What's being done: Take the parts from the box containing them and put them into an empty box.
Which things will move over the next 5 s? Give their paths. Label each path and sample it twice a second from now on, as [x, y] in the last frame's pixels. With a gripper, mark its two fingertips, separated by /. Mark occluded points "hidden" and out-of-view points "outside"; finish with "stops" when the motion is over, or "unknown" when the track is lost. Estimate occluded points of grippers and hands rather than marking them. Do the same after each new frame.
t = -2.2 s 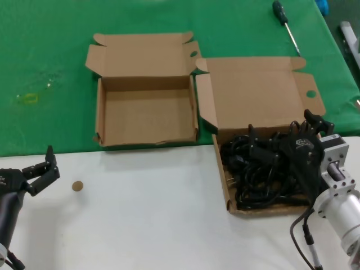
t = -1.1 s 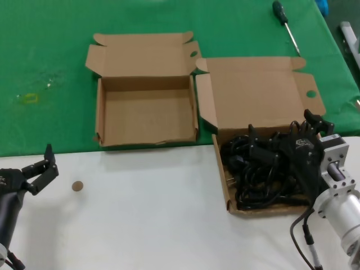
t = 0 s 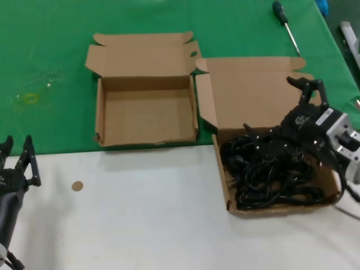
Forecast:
bundled black power cord: [265, 160] [265, 160] [265, 160] [265, 160] [265, 161] [264, 162] [263, 159] [262, 155] [249, 139] [218, 102] [181, 93]
robot's left gripper: [10, 141]/[32, 140] [18, 140]/[25, 139] stops
robot's right gripper: [248, 126]/[289, 81] [255, 147]/[261, 87] [282, 162]/[264, 108] [295, 154]/[271, 108] [293, 161]/[271, 120] [281, 159]/[266, 130] [275, 158]/[267, 143] [274, 153]/[271, 147] [259, 136]/[256, 130] [231, 99]/[230, 92] [195, 89]/[193, 83]

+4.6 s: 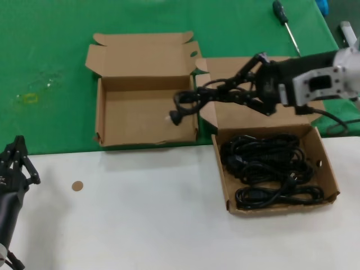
bundled black power cord: [209, 97] [174, 92] [154, 96] [144, 98] [143, 104] [150, 109] stops
robot's left gripper: [19, 140]/[24, 139] [19, 140]/[24, 139] [19, 140]/[24, 139] [19, 140]/[24, 139] [19, 140]/[24, 139] [19, 140]/[24, 139] [19, 140]/[24, 139] [18, 140]/[25, 139] [12, 141]/[31, 140] [0, 144]/[41, 142] outside/[49, 145]
robot's right gripper: [224, 95]/[222, 88] [189, 88]/[188, 82] [167, 92]/[166, 86] [155, 96]/[154, 91] [153, 98]/[152, 92] [161, 100]/[157, 83] [171, 100]/[164, 65] [175, 107]/[170, 58] [176, 115]/[185, 62] [184, 118]/[209, 70] [202, 122]/[240, 84]

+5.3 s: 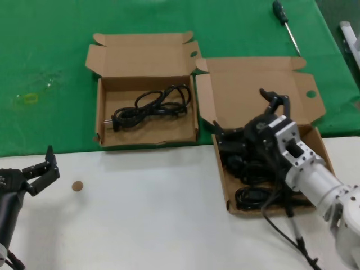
robot's right gripper: [217, 123]/[262, 93] [249, 128]/[301, 111] [253, 128]/[307, 114] stops

